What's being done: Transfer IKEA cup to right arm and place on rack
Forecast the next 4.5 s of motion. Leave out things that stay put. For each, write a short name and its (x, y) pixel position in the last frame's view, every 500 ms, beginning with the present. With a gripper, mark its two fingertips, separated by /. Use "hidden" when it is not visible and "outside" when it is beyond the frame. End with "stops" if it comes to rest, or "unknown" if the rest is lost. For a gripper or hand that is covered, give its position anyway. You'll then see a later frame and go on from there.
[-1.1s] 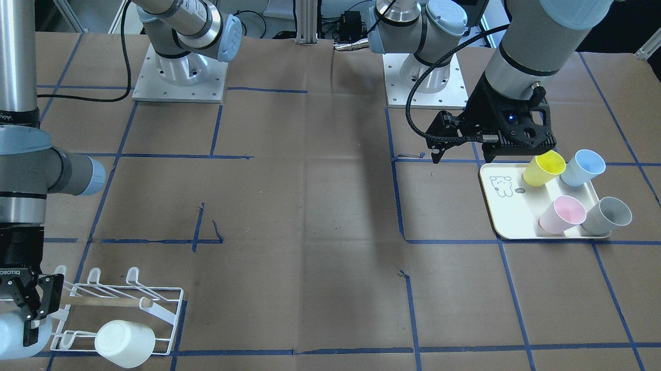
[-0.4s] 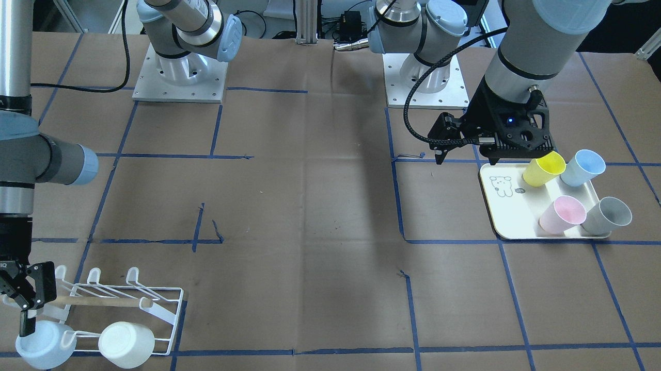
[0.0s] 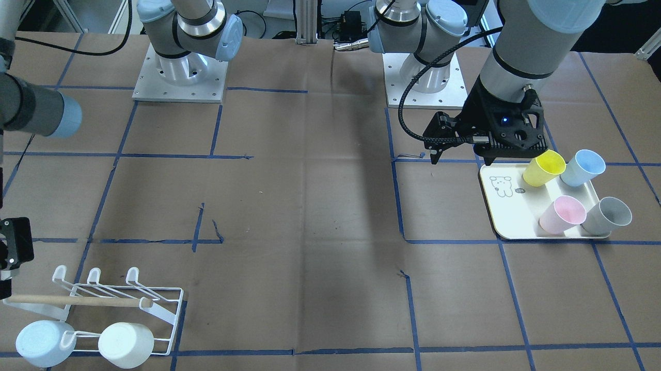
robot's right gripper: outside (47, 243)/outside (112, 178)/(54, 184) (151, 124)/(103, 125) (182, 110)/(133, 108) (182, 131)/(131, 128) stops

